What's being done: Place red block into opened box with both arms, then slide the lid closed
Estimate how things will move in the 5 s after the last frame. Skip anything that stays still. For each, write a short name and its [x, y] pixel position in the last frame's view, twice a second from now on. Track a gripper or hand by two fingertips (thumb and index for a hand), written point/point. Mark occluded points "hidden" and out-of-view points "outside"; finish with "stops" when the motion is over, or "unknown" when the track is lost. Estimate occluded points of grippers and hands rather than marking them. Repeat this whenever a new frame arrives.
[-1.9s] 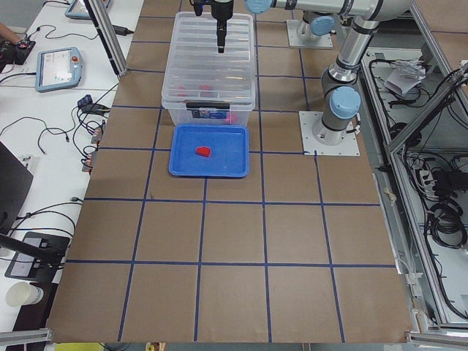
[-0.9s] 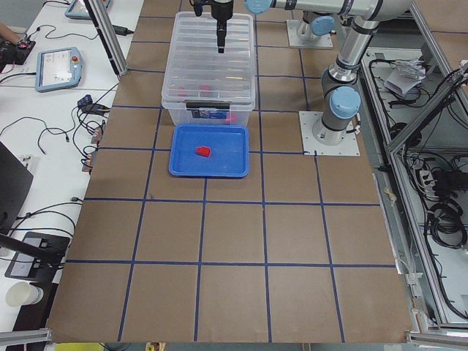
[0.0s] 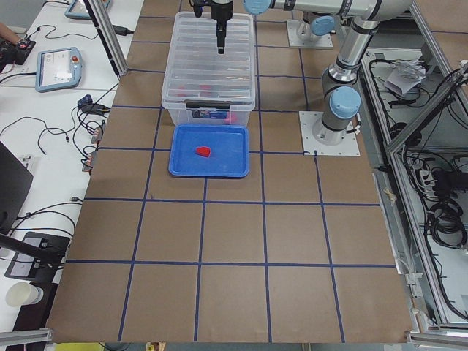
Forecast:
red block: [203, 151] [203, 151] [203, 151] [203, 151] [203, 151] [203, 151] [203, 151] [203, 151] [203, 151] [201, 141] [196, 122]
clear plastic box lid: [211, 55] [211, 50] [212, 41] [213, 32] [214, 30] stops
human hand: [22, 40]/[20, 44] [22, 40]/[20, 44] [22, 40]/[20, 44] [22, 40]/[20, 44] [22, 40]/[20, 44] [22, 40]/[20, 44] [22, 40]/[20, 44] [22, 40]/[20, 44] [22, 39]/[20, 42] [23, 36]/[21, 39] [23, 33]/[25, 35]
robot's left gripper: [221, 54]/[222, 40] [221, 55]/[222, 41] [221, 55]/[222, 40] [220, 55]/[221, 41] [218, 58]/[220, 44] [213, 98]/[216, 81] [202, 135]/[211, 119] [200, 151]/[209, 135] [202, 158]/[210, 142] [205, 160]/[210, 150] [202, 150]/[204, 145]
robot's right gripper: [214, 20]/[214, 10] [214, 16]/[216, 3] [216, 9]/outside [217, 2]/outside outside outside outside outside stops

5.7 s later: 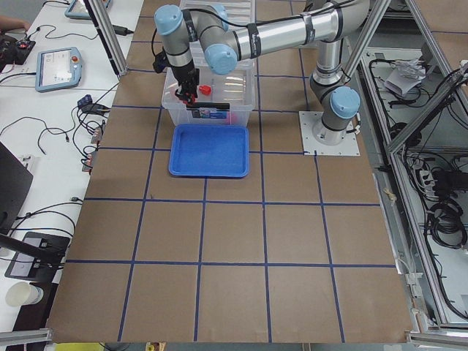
red block: [190, 98] [197, 96] [203, 94] [207, 92] hidden hidden hidden hidden hidden hidden hidden
clear plastic box lid: [214, 28] [214, 28] [214, 28] [214, 28] [214, 28] [214, 28] [214, 28] [213, 28] [213, 33] [213, 38] [212, 43]
robot's left gripper: [192, 103]/[196, 97] [202, 81]/[205, 76] [207, 90]/[209, 85] [213, 99]/[215, 95] [215, 106]/[217, 100] [208, 103]/[212, 91] [202, 78]/[207, 64] [209, 59]/[214, 45] [216, 58]/[220, 43] [228, 51]/[232, 35] [238, 49]/[241, 32]
robot's right gripper: outside outside outside outside outside outside outside outside outside [225, 4]/outside [223, 11]/[223, 1]

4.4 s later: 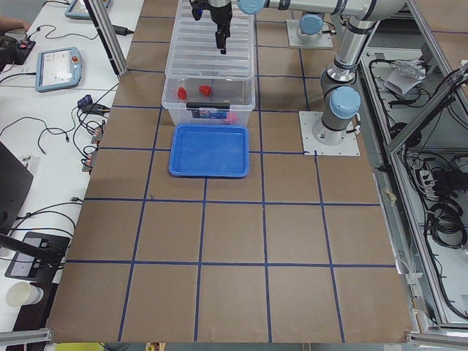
clear plastic box lid: [213, 37] [212, 42] [212, 47] [211, 52] stops
robot's left gripper: [225, 54]/[228, 38] [237, 47]/[241, 30] [229, 54]/[232, 38] [227, 56]/[231, 40] [221, 55]/[225, 39] [219, 52]/[224, 37] [220, 59]/[224, 44] [221, 57]/[225, 42] stops
robot's right gripper: [226, 2]/outside [223, 10]/[223, 0] [223, 11]/[222, 1] outside outside stops

